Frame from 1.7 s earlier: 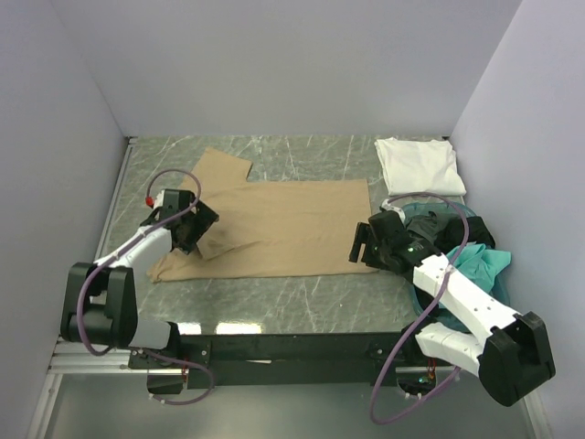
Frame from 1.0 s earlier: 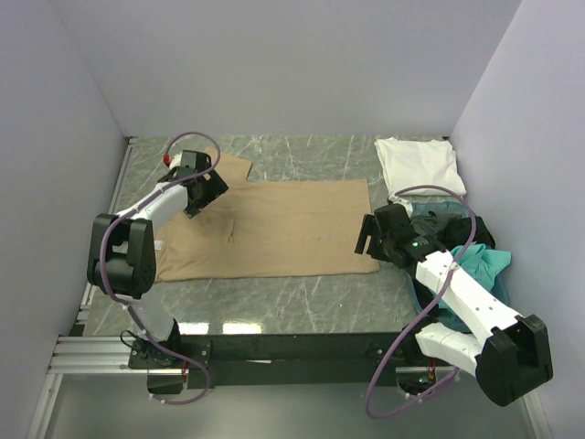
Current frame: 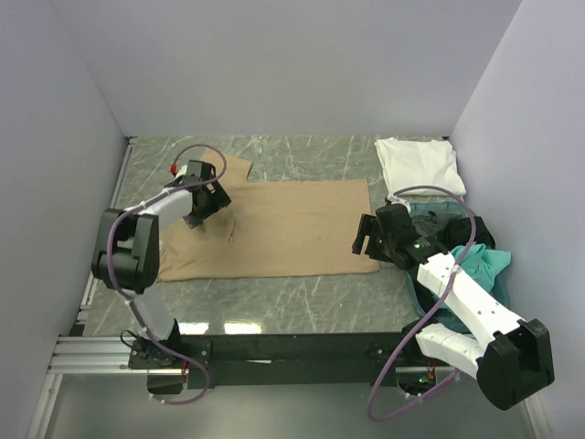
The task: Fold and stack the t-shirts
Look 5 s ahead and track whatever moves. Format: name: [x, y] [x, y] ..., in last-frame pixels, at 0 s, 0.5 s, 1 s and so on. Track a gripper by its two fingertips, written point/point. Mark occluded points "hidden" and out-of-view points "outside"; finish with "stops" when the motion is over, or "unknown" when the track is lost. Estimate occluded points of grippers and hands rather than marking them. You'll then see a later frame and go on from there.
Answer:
tan t-shirt: [269, 224] [269, 224] [269, 224] [267, 238] [267, 247] stops
robot's left gripper: [201, 222]/[225, 206] [193, 216]/[218, 200] [188, 250]/[213, 233] [183, 270]/[206, 249] [180, 282]/[201, 259] [174, 251]/[194, 225] [179, 169]/[201, 148] [194, 172]/[216, 157] [195, 175]/[212, 167] [206, 171]/[210, 170] [209, 172]/[209, 172]
robot's right gripper: [354, 246]/[379, 252] [351, 247]/[376, 253] [340, 254]/[364, 258] [341, 267]/[365, 271] [343, 286]/[368, 292] [346, 251]/[373, 258] [361, 208]/[391, 220] [357, 217]/[387, 228] [356, 220]/[386, 231] [355, 225]/[385, 235] [352, 222]/[381, 231]

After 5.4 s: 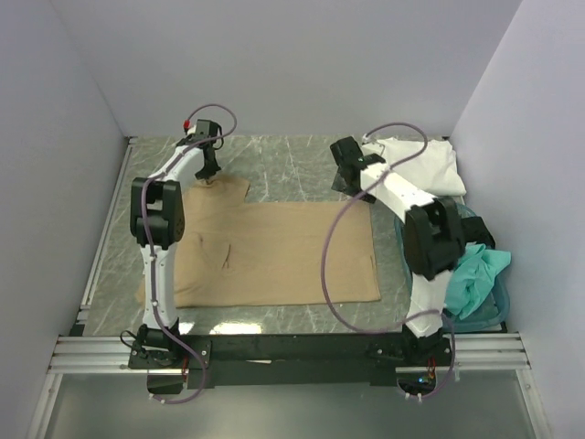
tan t-shirt: [267, 248] [267, 248] [267, 248] [266, 249] [264, 249] [263, 252] [262, 257] [261, 263] [261, 266] stops
robot's left gripper: [206, 177]/[206, 177] [207, 177]/[207, 177] [205, 174]/[205, 174] [204, 178]/[204, 178] [200, 185]/[200, 185] [192, 197]/[192, 197] [182, 206]/[182, 206] [173, 225]/[173, 225] [164, 237]/[164, 237] [163, 255]/[163, 255] [155, 286]/[165, 253]
robot's right gripper: [346, 191]/[370, 199] [348, 193]/[366, 198] [356, 202]/[367, 205] [361, 204]/[362, 204] [363, 207]/[363, 207] [365, 210]/[365, 210] [367, 217]/[367, 217] [365, 218]/[365, 218] [370, 225]/[370, 225] [370, 233]/[370, 233] [364, 243]/[380, 247]

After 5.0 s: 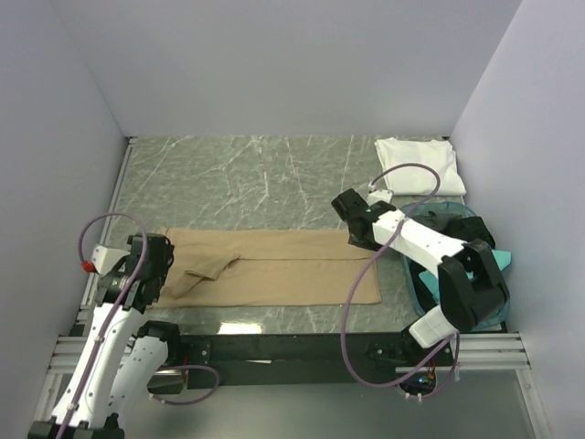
tan t-shirt: [261, 268] [261, 268] [261, 268] [261, 268] [261, 268] [261, 268] [261, 268] [266, 257] [280, 251] [288, 241] [288, 239]
robot's left gripper: [155, 284]/[164, 250] [174, 259]/[191, 231] [181, 261]/[199, 236] [180, 264]/[197, 238] [178, 264]/[195, 239] [176, 265]/[194, 240] [177, 266]/[195, 241] [193, 218]/[211, 196] [255, 172]/[274, 154] [293, 161]/[308, 145] [301, 138]/[320, 125]
robot's right gripper: [363, 242]/[379, 246] [246, 268]/[260, 260] [207, 283]/[217, 274] [216, 276]/[216, 276] [223, 274]/[223, 274] [239, 285]/[244, 281] [261, 260]/[287, 250] [308, 247]/[335, 247] [282, 297]/[308, 292] [271, 307]/[296, 301] [278, 268]/[307, 265]

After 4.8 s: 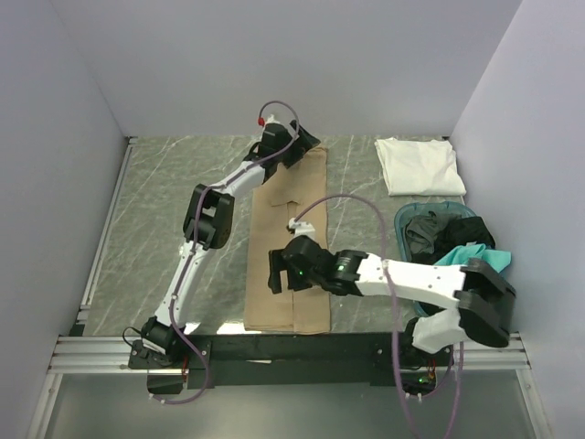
tan t-shirt: [288, 240] [288, 239] [288, 239] [288, 239] [288, 239] [288, 239] [289, 227] [290, 211] [290, 205] stops
robot's left gripper: [302, 156]/[319, 141] [271, 119]/[295, 106] [246, 276]/[272, 266] [232, 325]/[258, 315] [244, 327]/[250, 325] [248, 323]/[248, 323] [256, 308]/[256, 308] [262, 254]/[262, 254] [257, 224]/[257, 224] [256, 214]/[256, 214] [258, 209]/[258, 209]
robot's right gripper: [270, 284]/[297, 278] [307, 271]/[336, 270] [317, 299]/[344, 295] [312, 321]/[335, 317] [314, 327]/[333, 325] [323, 330]/[323, 330] [318, 305]/[318, 305] [321, 252]/[321, 252] [321, 225]/[321, 225] [321, 215]/[321, 215] [320, 209]/[320, 209]

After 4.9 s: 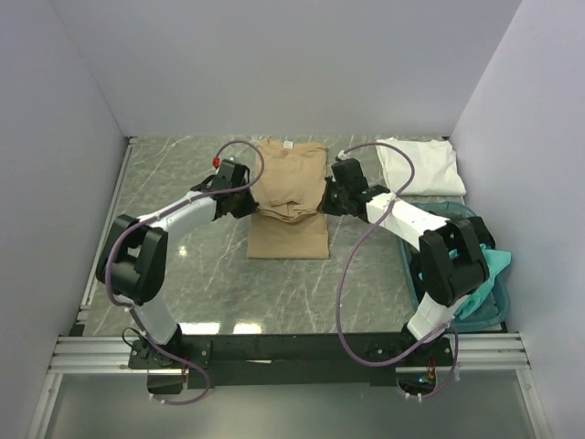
tan t-shirt: [290, 200] [290, 200] [290, 200] [290, 200] [290, 200] [290, 200] [288, 216] [289, 245] [290, 261] stops
robot's left gripper: [257, 210]/[257, 210] [252, 213]/[264, 207] [238, 214]/[263, 201] [231, 258]/[256, 245] [245, 260]/[253, 256] [252, 254]/[252, 254] [247, 270]/[247, 270] [240, 302]/[240, 302] [233, 296]/[233, 296] [229, 272]/[229, 272] [237, 244]/[237, 244]
robot's right gripper: [319, 209]/[319, 209] [316, 208]/[325, 210] [318, 206]/[340, 212] [322, 249]/[344, 255] [320, 255]/[335, 260] [320, 256]/[321, 256] [318, 269]/[318, 269] [321, 311]/[321, 311] [319, 327]/[319, 327] [324, 303]/[324, 303] [328, 282]/[328, 282]

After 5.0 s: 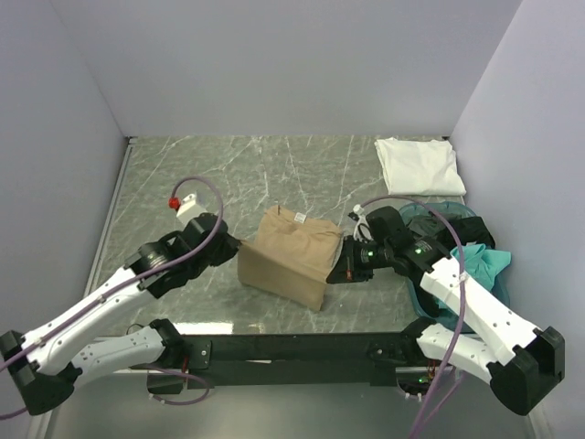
tan t-shirt: [289, 258] [289, 253] [290, 248] [291, 247] [292, 247] [292, 247] [292, 247] [288, 244] [249, 223] [208, 196] [178, 179]
robot's left gripper: [237, 241]/[237, 241] [245, 213]/[245, 213] [252, 203]/[252, 203] [260, 203]/[260, 203] [246, 207]/[271, 194] [241, 226]/[267, 216] [253, 239]/[267, 235] [260, 231]/[260, 231] [221, 214]/[221, 214] [176, 182]/[177, 182] [141, 169]/[141, 169]
robot's right gripper: [328, 280]/[328, 280] [331, 253]/[331, 253] [332, 239]/[332, 239] [333, 236]/[333, 236] [335, 228]/[351, 236] [353, 230]/[376, 239] [361, 242]/[385, 250] [364, 243]/[388, 251] [361, 240]/[385, 247] [363, 237]/[388, 245] [370, 235]/[395, 243]

